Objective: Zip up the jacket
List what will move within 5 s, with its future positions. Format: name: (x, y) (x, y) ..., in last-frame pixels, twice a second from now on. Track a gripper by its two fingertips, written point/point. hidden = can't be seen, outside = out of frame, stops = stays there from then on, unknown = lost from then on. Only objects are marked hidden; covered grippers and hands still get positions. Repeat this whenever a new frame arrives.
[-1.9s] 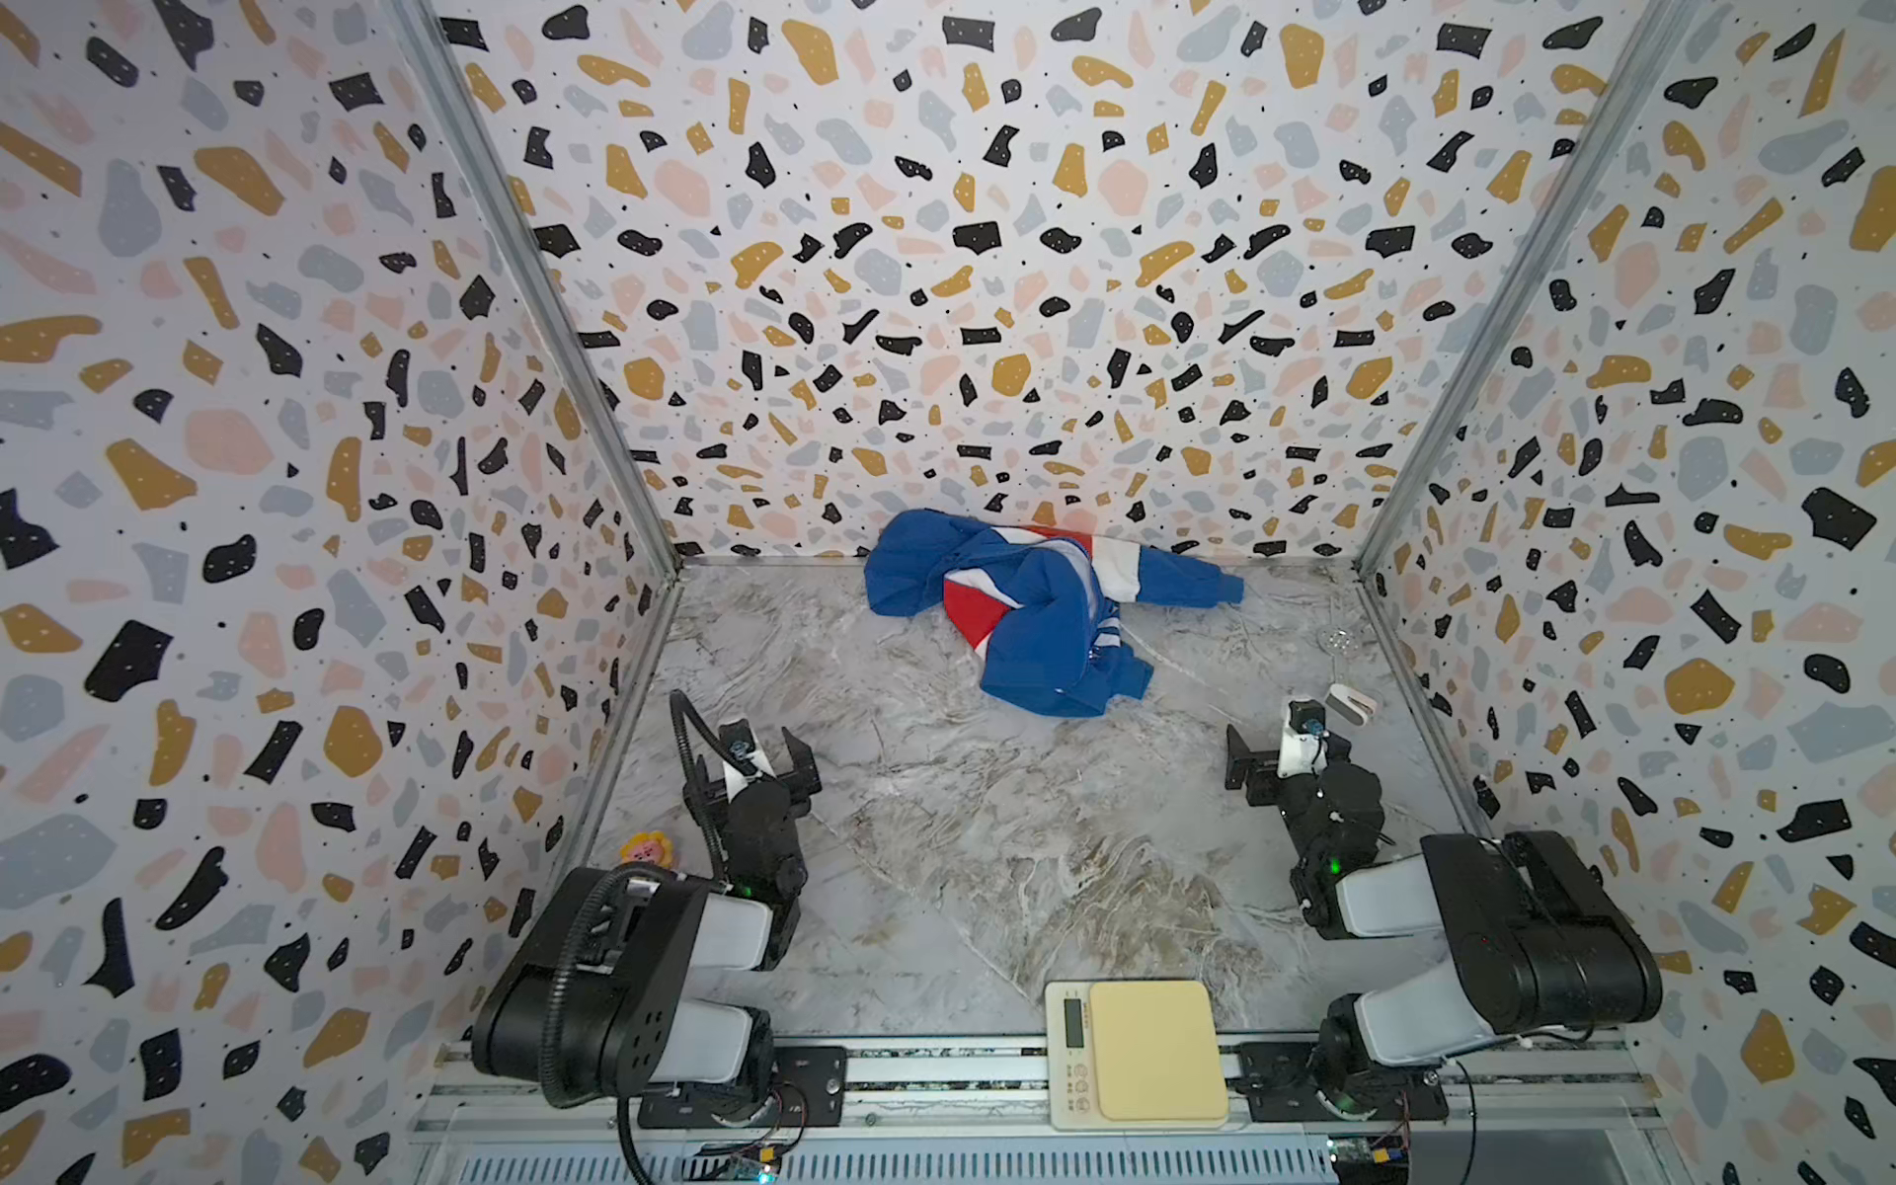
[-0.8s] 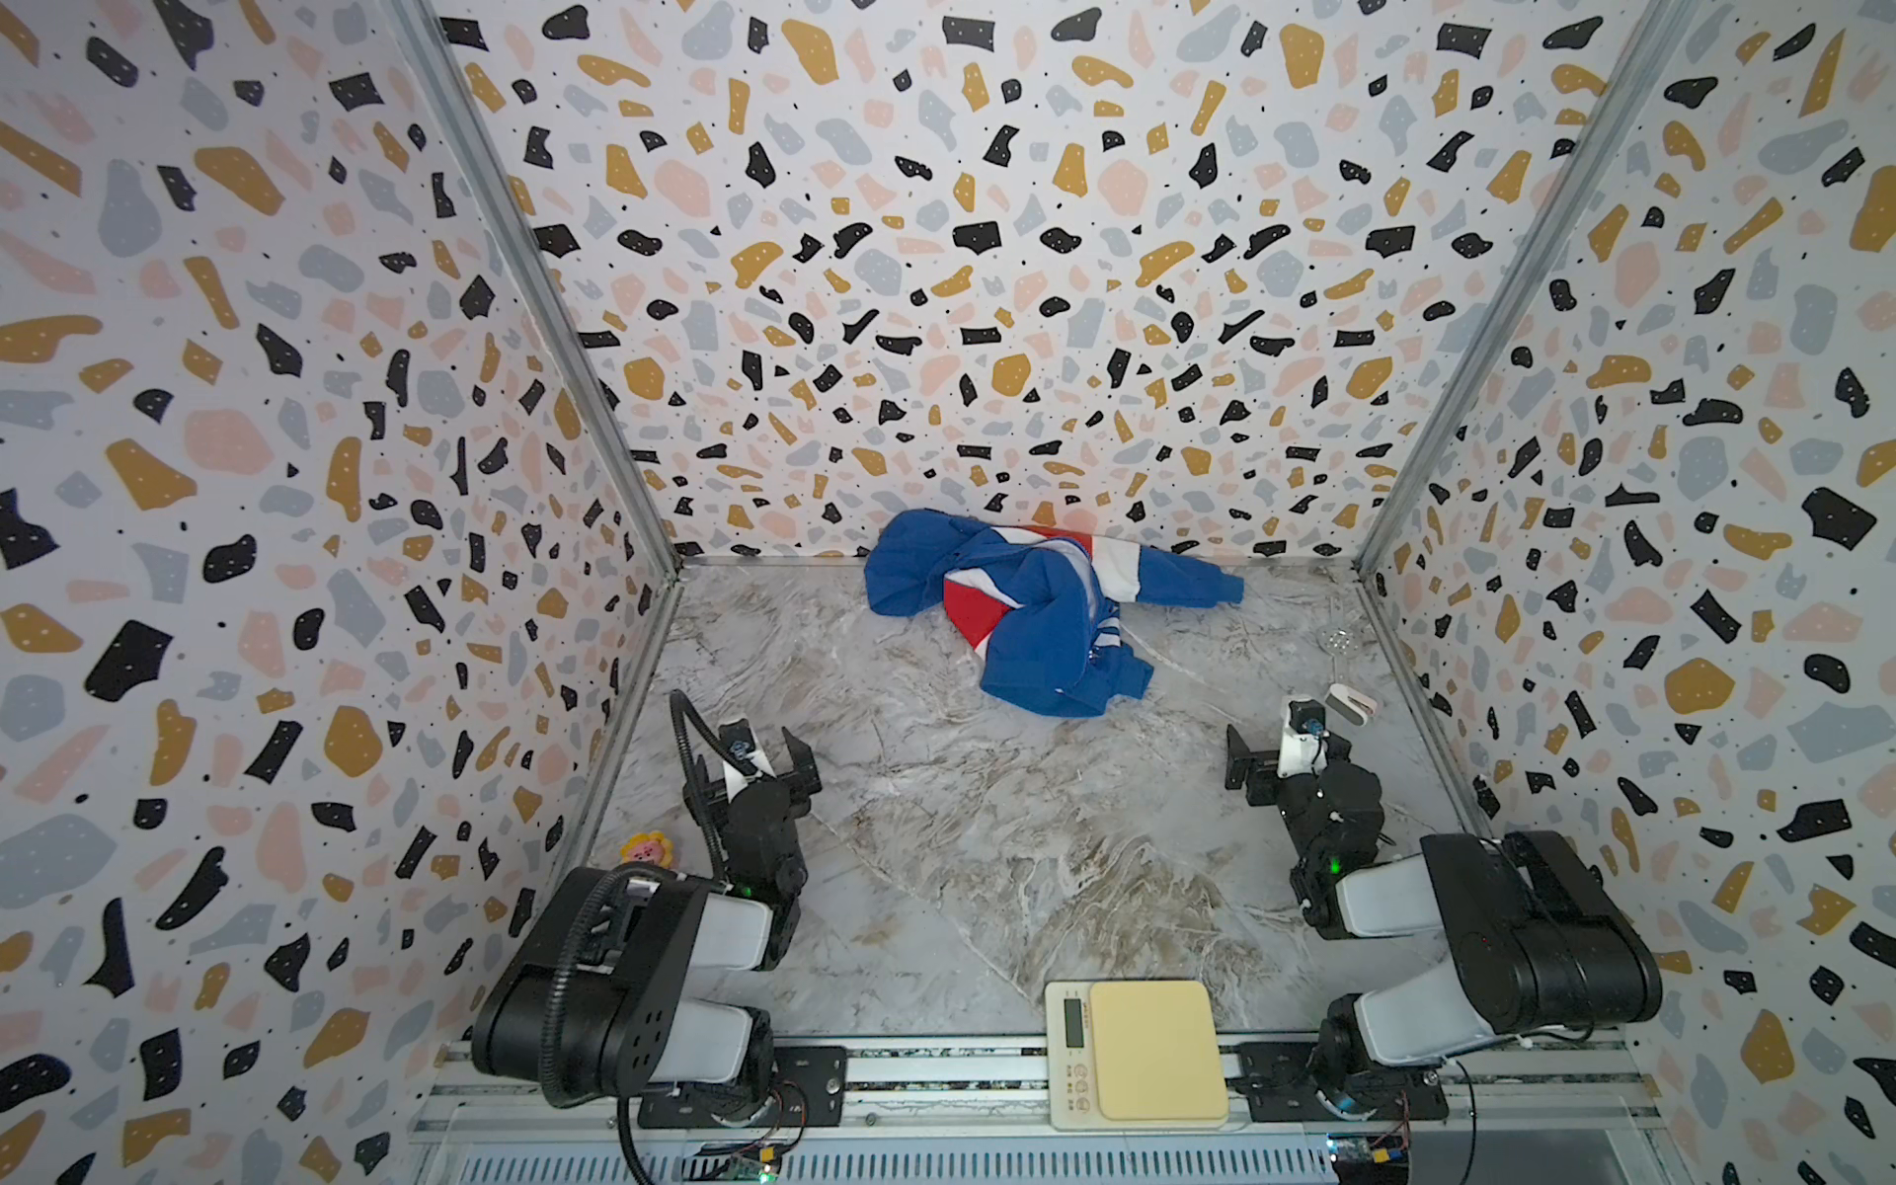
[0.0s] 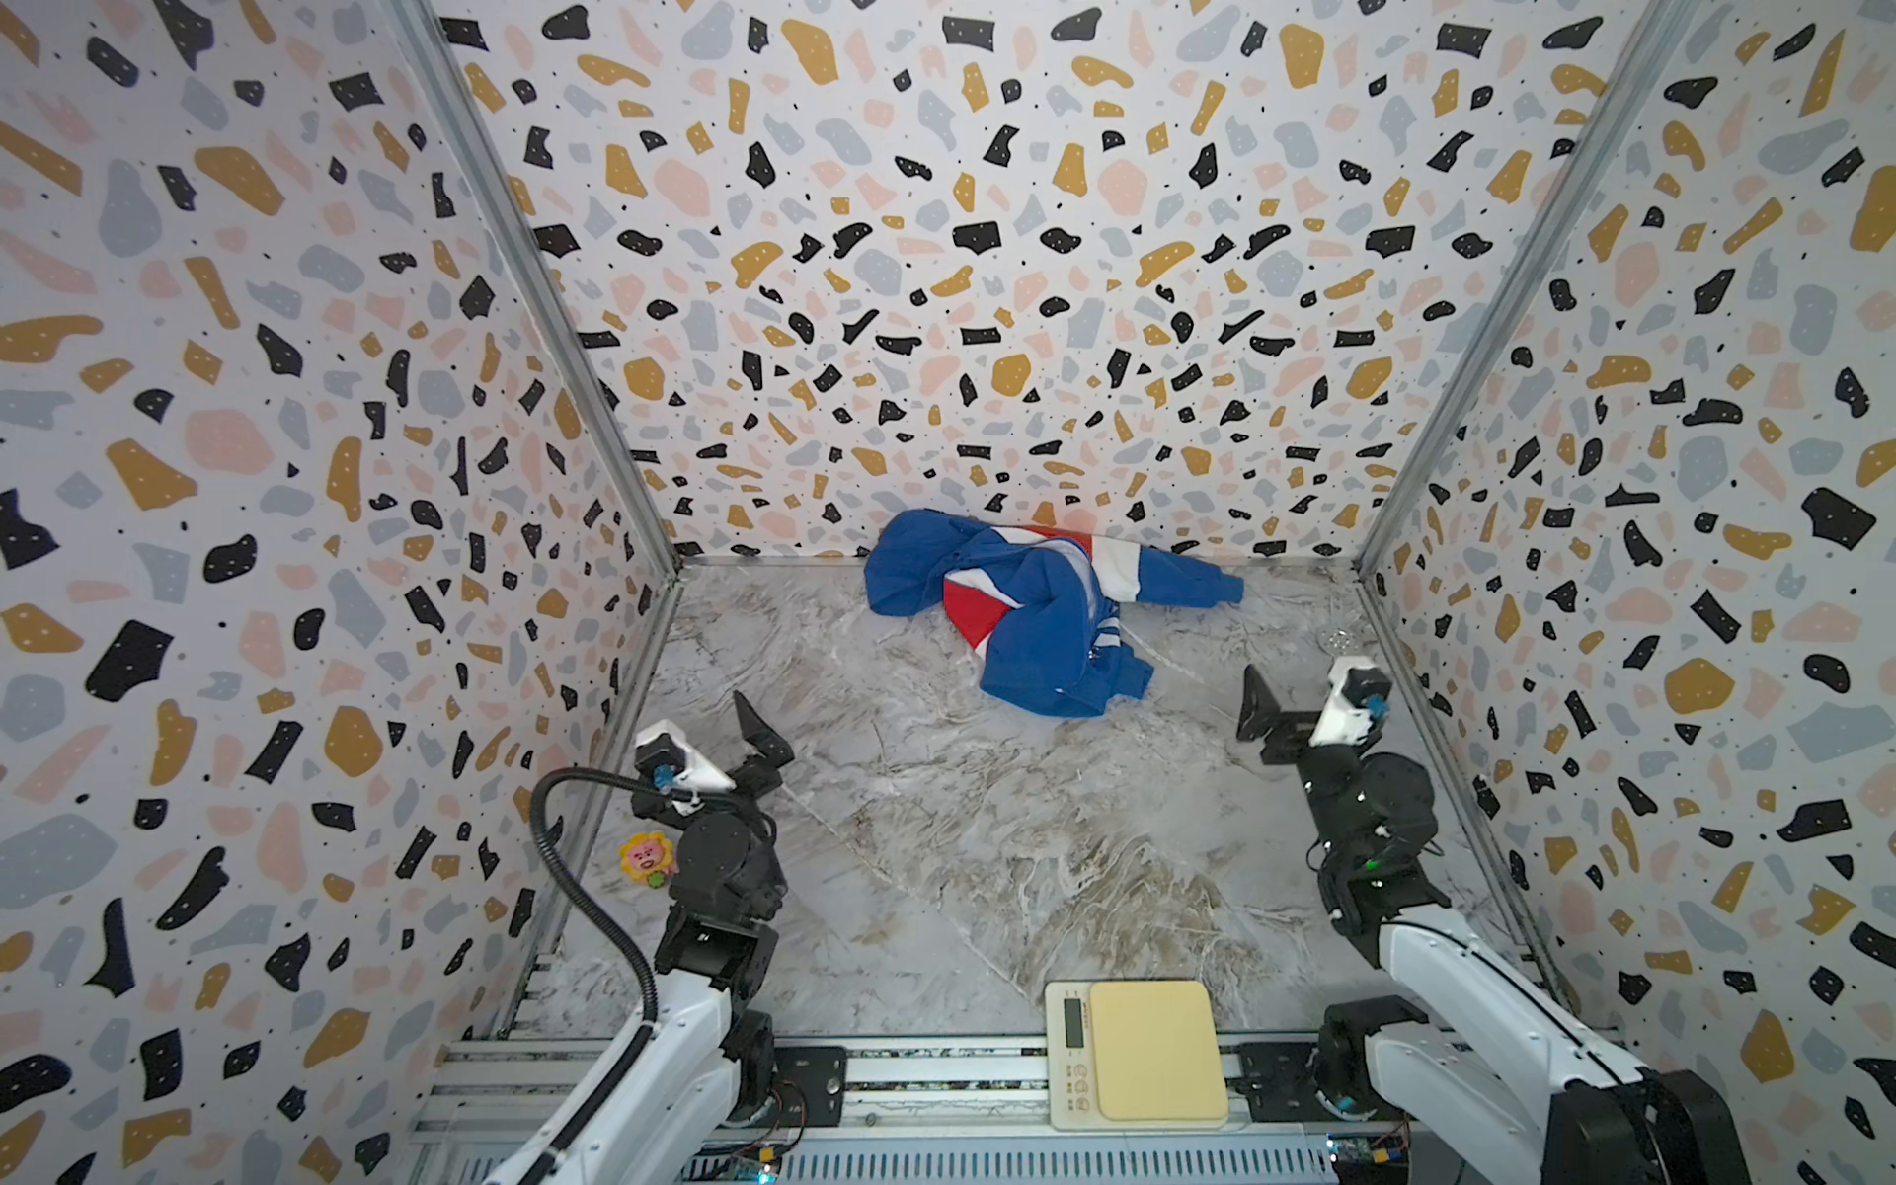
blue, red and white jacket: (1037, 601) (1037, 601) (1037, 601) (1052, 690) (1056, 703) stops
robot's left gripper: (657, 736)/(737, 693) (726, 695)/(803, 666) (816, 739)/(882, 720) (929, 749)/(996, 746) (1011, 788)/(1076, 802) (1012, 807)/(1072, 822) (991, 816)/(1056, 836) (969, 814)/(1038, 833) (951, 821)/(1018, 839) (969, 825)/(1031, 845) (996, 823)/(1049, 843)
robot's right gripper: (1247, 672)/(1324, 670) (1159, 557)/(1188, 564) (1082, 610)/(1090, 613) (1084, 715)/(1085, 715) (1093, 762)/(1122, 759) (1111, 810)/(1128, 808) (1078, 827)/(1093, 825) (1055, 833)/(1067, 827) (1052, 831)/(1070, 822) (1055, 830)/(1056, 829) (1042, 825)/(1043, 825)

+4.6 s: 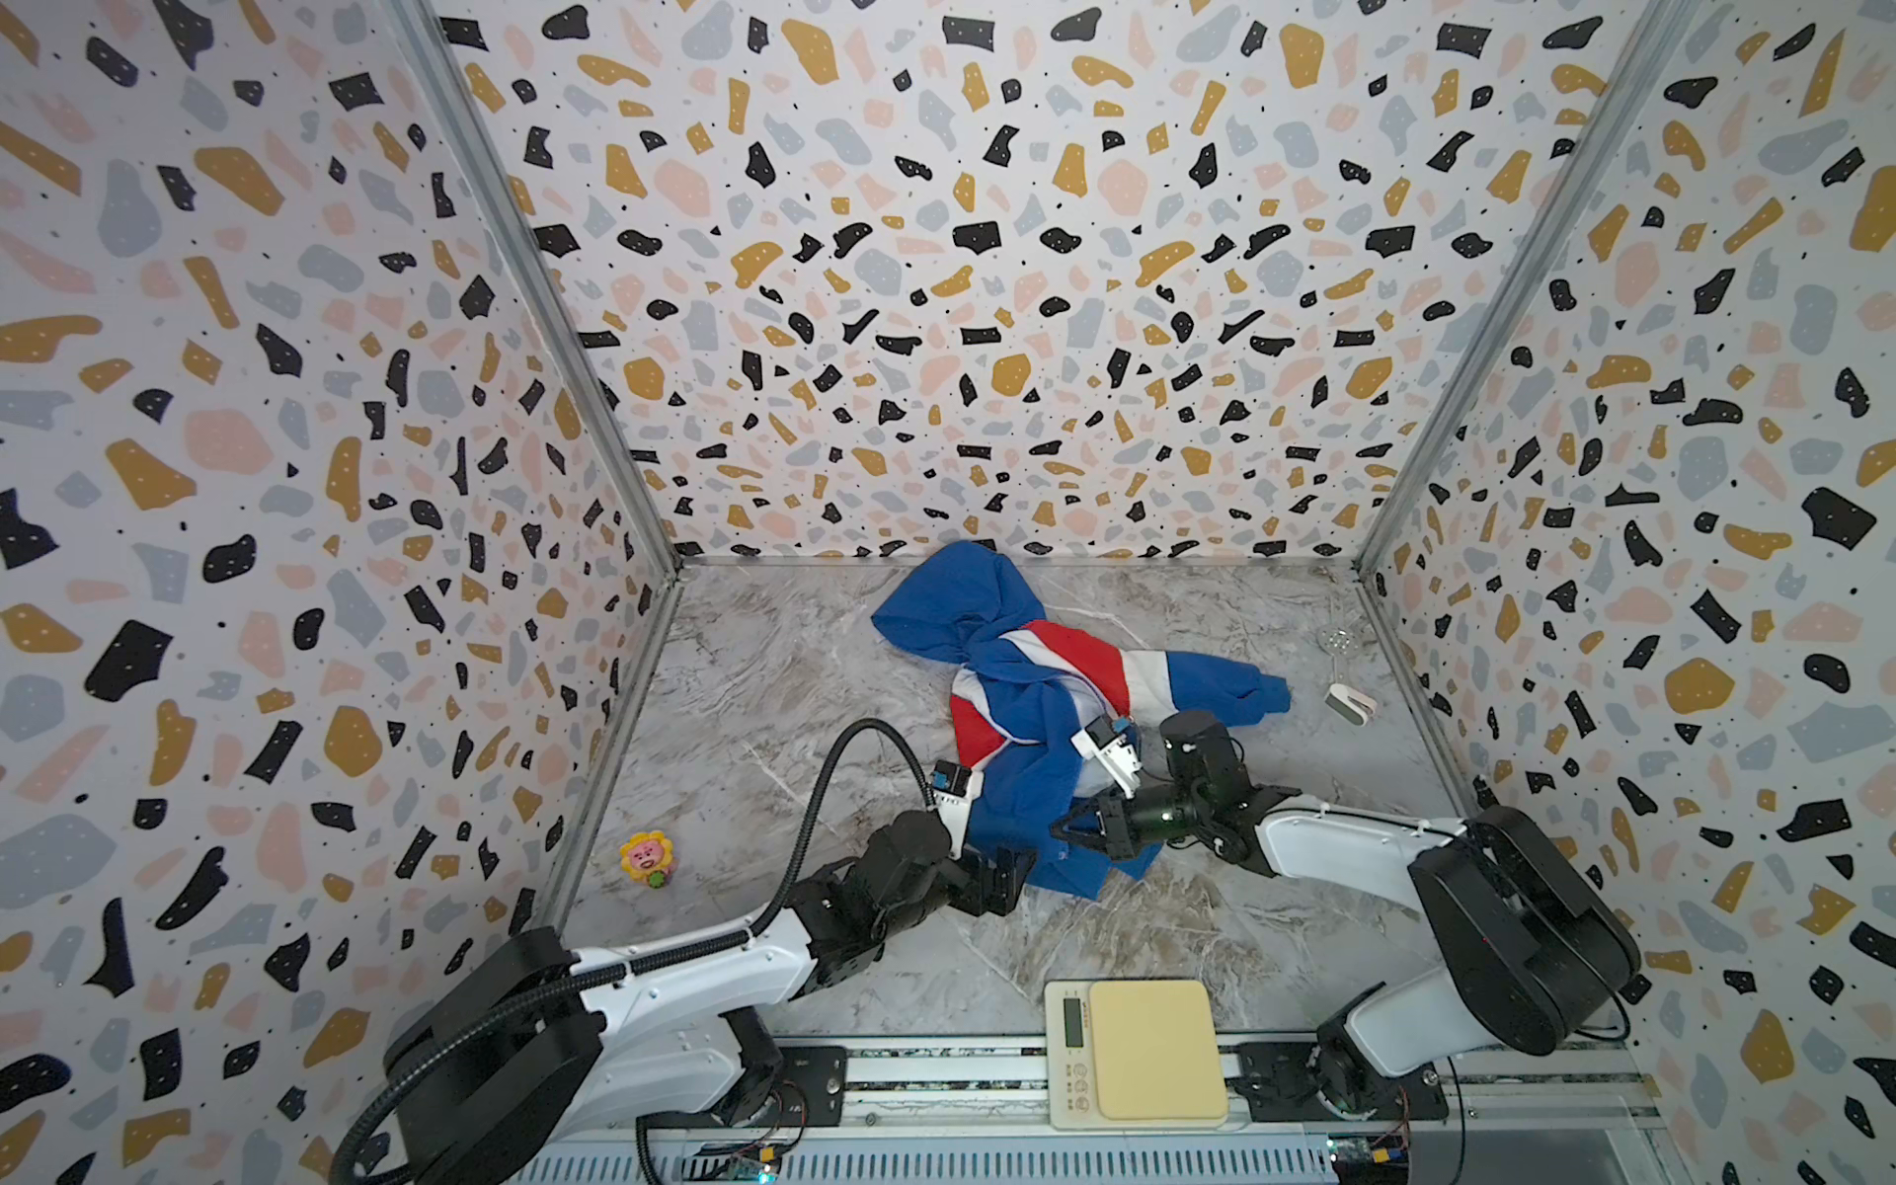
robot's left gripper: (975, 827)/(1035, 847) (997, 827)/(1047, 844) (1012, 839)/(1034, 844) (1021, 842)/(1035, 845) (1029, 845)/(1029, 845) (1026, 836)/(1026, 836) (1014, 825)/(1014, 825) (1009, 816)/(1009, 816) (1007, 818)/(1007, 818) stops
robot's right gripper: (1053, 828)/(1053, 828) (1039, 825)/(1039, 825) (1028, 821)/(1028, 821) (1024, 823)/(1024, 823) (1022, 825)/(1022, 825) (1056, 810)/(1069, 808) (1123, 789)/(1148, 794) (1098, 792)/(1113, 792) (1122, 776)/(1123, 776) (1148, 794)/(1150, 794) (1070, 821)/(1097, 812)

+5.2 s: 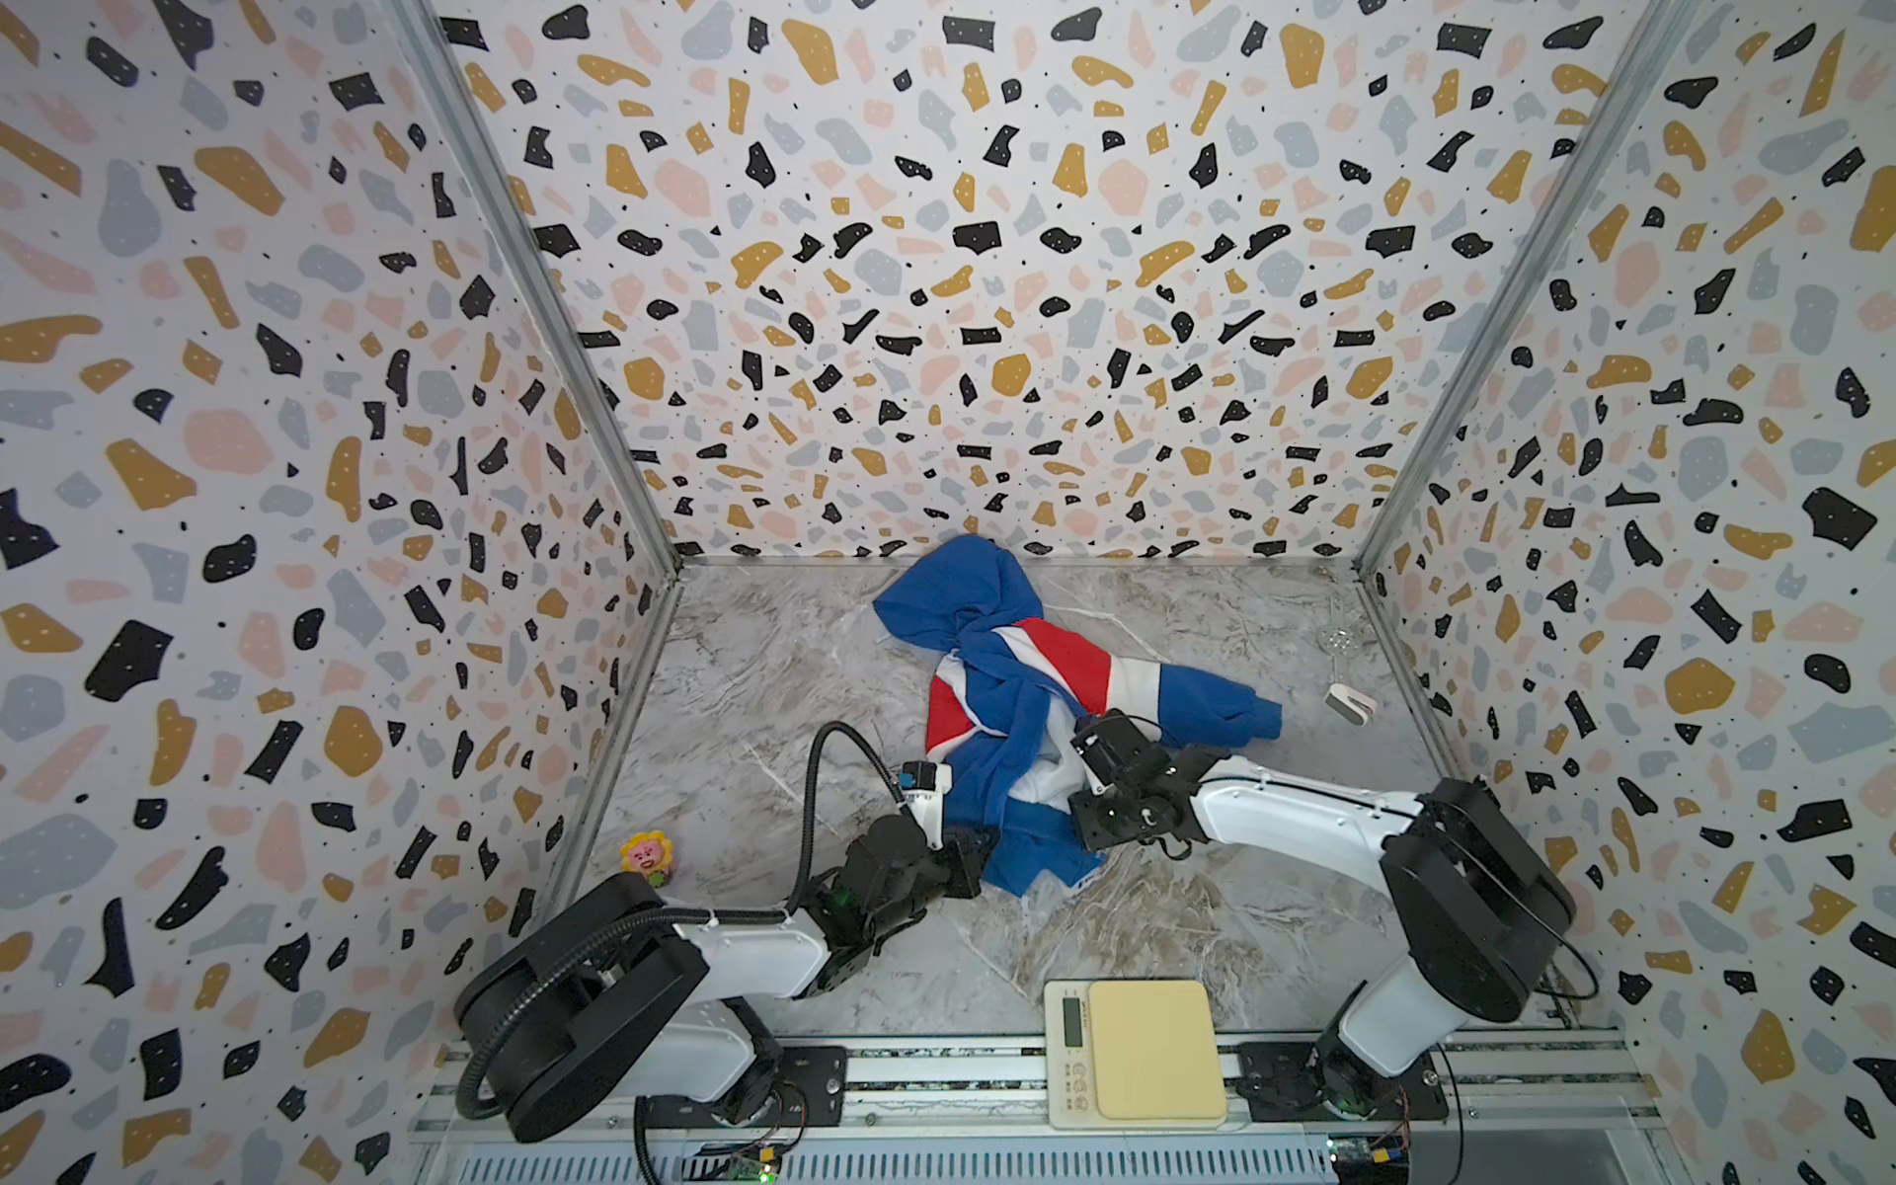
robot's right gripper: (1070, 822)/(1102, 816) (1123, 781)/(1130, 781) (1116, 818)/(1118, 817) (1098, 817)/(1099, 817) (1101, 822)/(1102, 822) (1096, 821)/(1098, 820) (1085, 827)/(1087, 827) (1078, 831)/(1091, 829) (1074, 833)/(1089, 831) (1067, 829)/(1084, 827) (1069, 822)/(1072, 822)

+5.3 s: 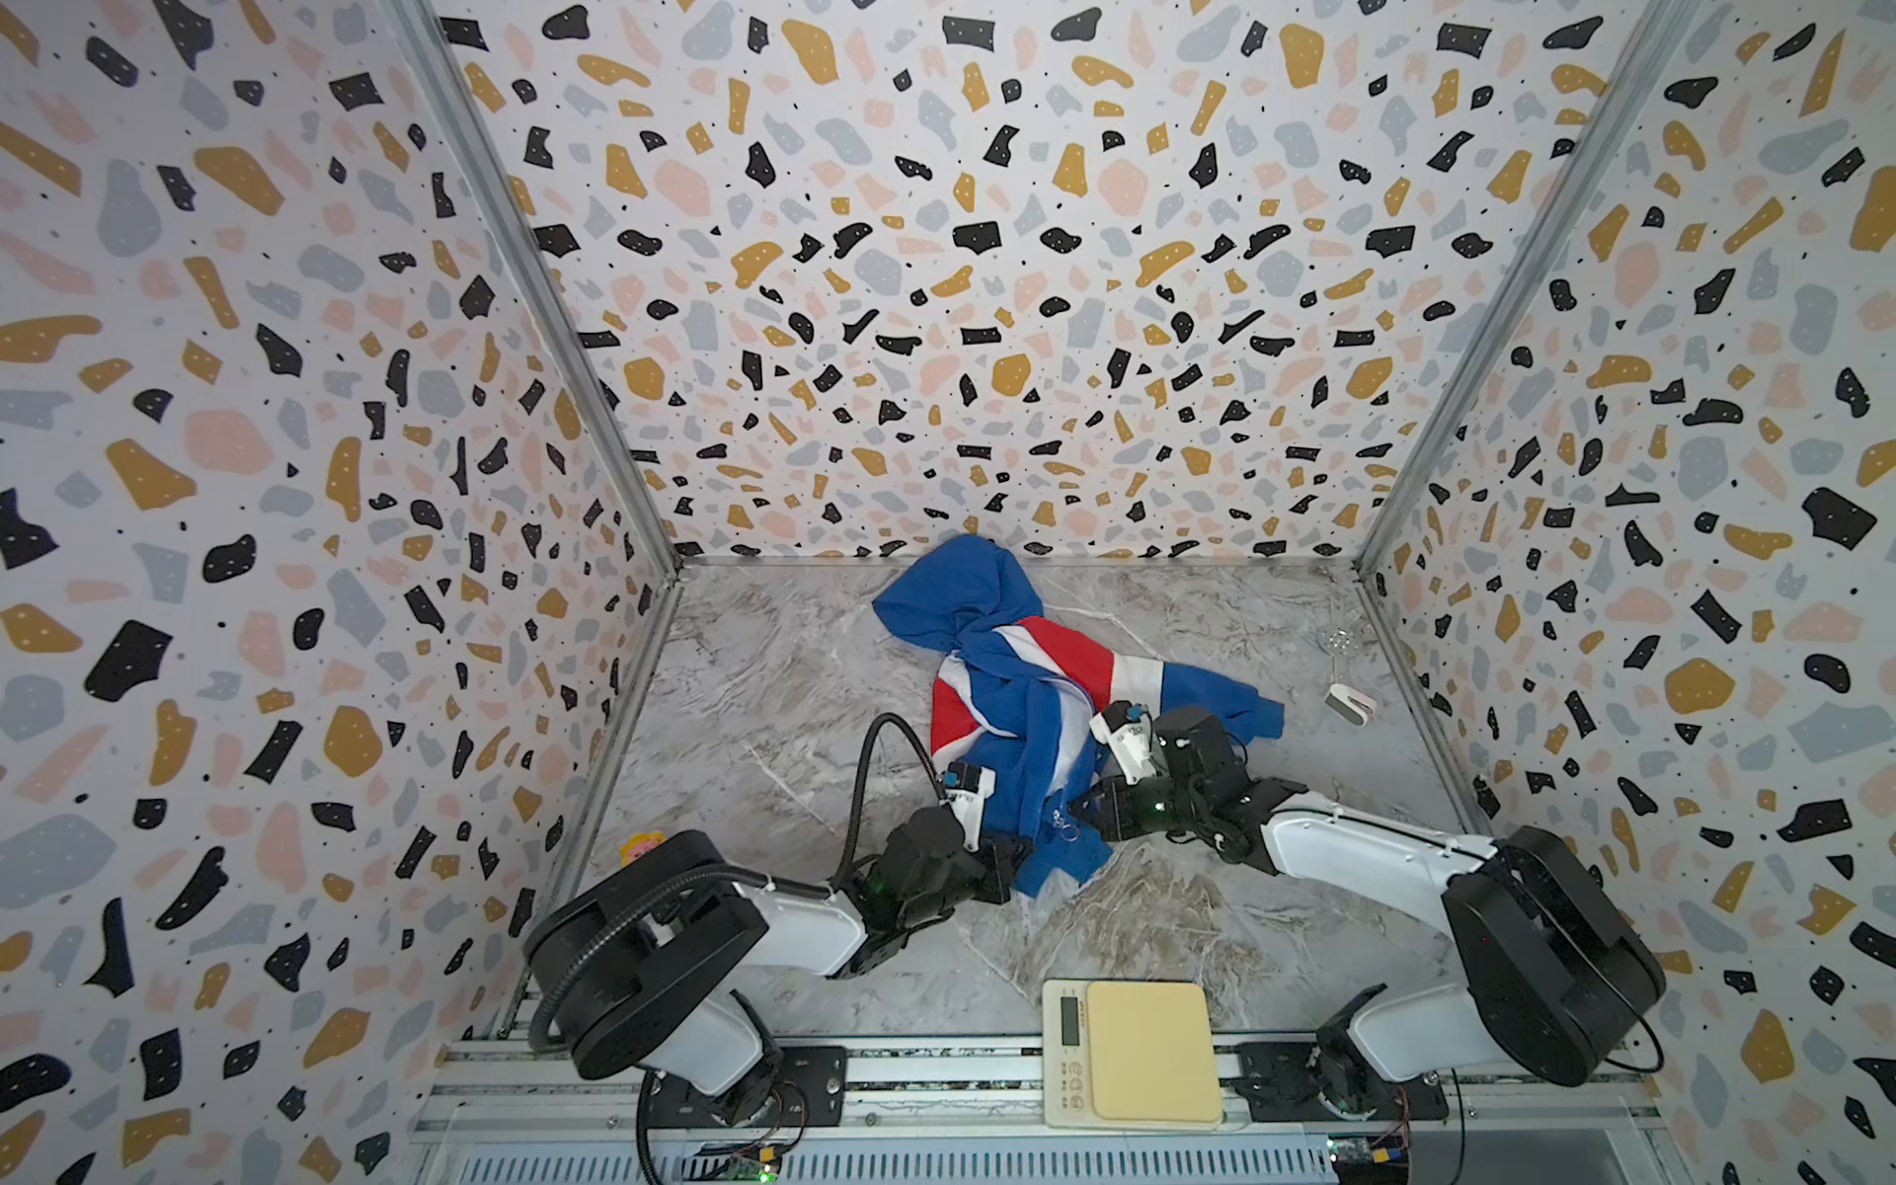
robot's left gripper: (1032, 841)/(1032, 841) (1035, 820)/(1035, 820) (1061, 828)/(1061, 828) (1068, 839)/(1068, 839) (1070, 843)/(1070, 843) (1066, 843)/(1066, 843) (1069, 816)/(1069, 816) (1065, 806)/(1065, 806) stops
robot's right gripper: (1069, 805)/(1069, 805) (1081, 801)/(1081, 801) (1082, 817)/(1083, 817) (1080, 820)/(1080, 820) (1074, 831)/(1083, 831) (1077, 828)/(1077, 828) (1097, 815)/(1097, 815) (1099, 809)/(1100, 809) (1102, 810)/(1107, 808) (1092, 822)/(1099, 821) (1097, 824)/(1101, 823)

